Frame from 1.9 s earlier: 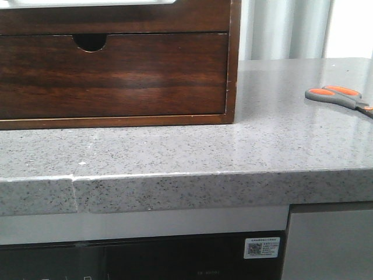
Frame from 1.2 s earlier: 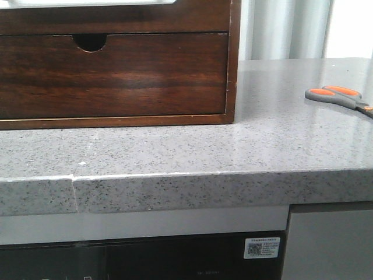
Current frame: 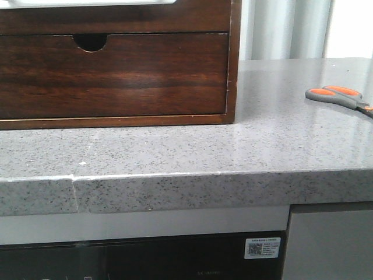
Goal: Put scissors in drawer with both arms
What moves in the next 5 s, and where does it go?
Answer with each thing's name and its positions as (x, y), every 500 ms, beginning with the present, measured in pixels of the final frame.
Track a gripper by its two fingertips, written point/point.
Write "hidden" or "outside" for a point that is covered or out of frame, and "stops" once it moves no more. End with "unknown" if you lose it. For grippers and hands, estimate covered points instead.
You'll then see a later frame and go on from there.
left gripper: outside outside outside outside outside outside outside (32, 2)/(28, 0) (42, 25)/(32, 0) (36, 11)/(32, 0) (26, 5)/(24, 0)

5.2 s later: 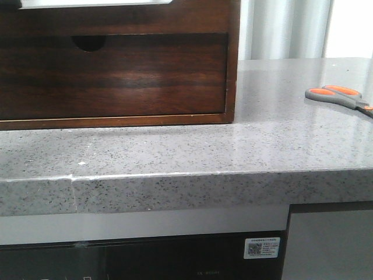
wooden drawer with white handle: (113, 17) (117, 20) (122, 23) (126, 25) (129, 26) stops

